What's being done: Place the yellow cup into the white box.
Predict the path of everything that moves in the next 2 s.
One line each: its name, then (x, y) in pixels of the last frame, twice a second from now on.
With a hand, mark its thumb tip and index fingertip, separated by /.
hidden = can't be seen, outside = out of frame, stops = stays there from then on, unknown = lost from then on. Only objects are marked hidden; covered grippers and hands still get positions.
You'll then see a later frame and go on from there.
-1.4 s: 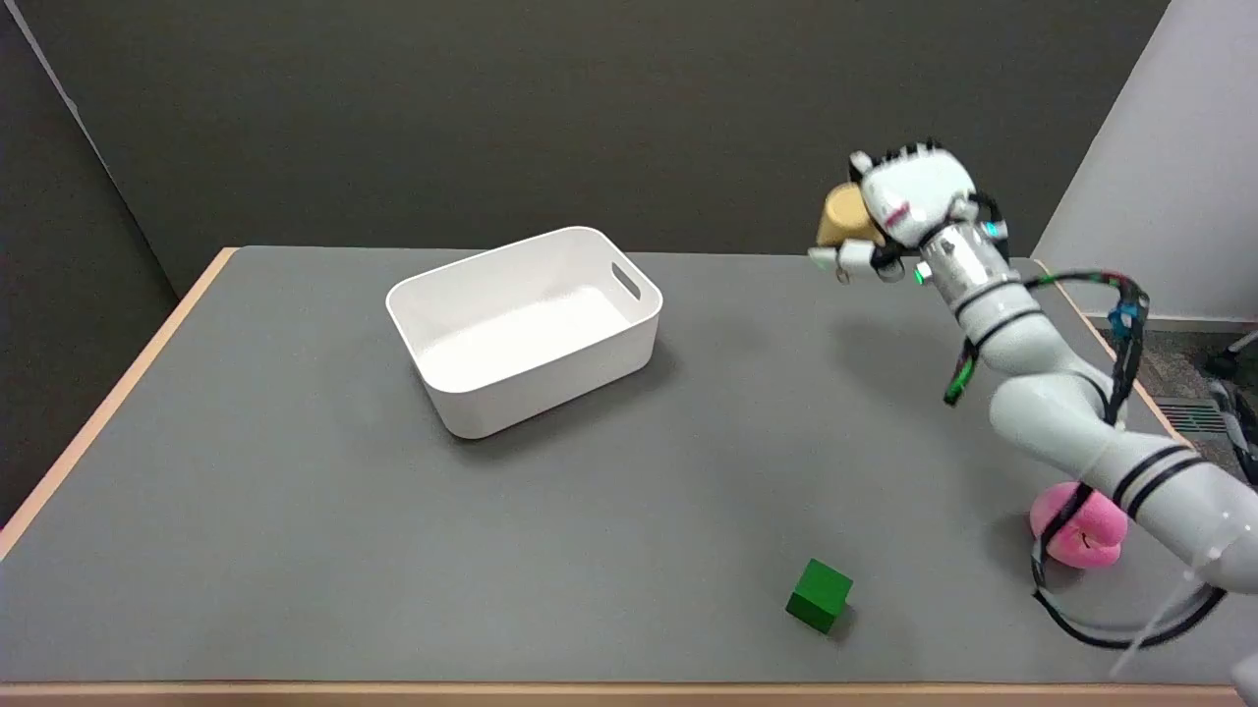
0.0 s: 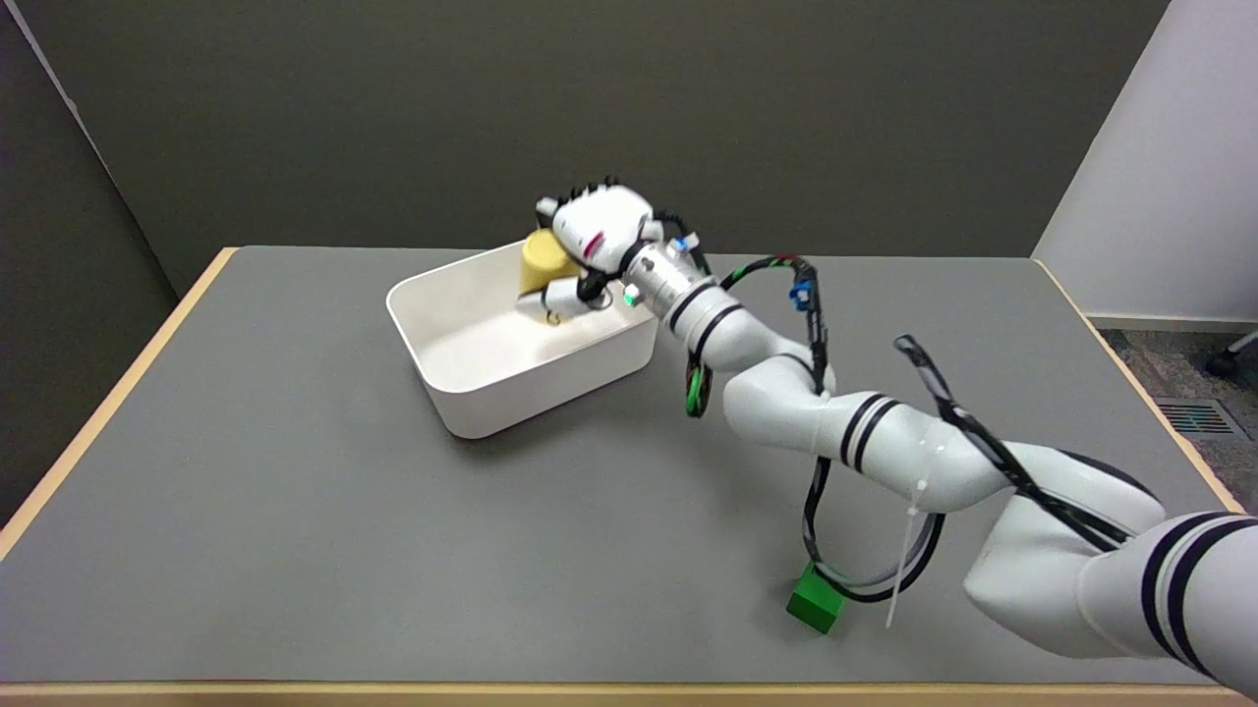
yellow cup: (548, 271) (532, 314) (525, 339) stops
white five-fingered robot hand: (519, 302)/(541, 214) (515, 336)/(517, 262) (496, 334)/(487, 249) (475, 284)/(471, 179) (468, 234)/(476, 122)

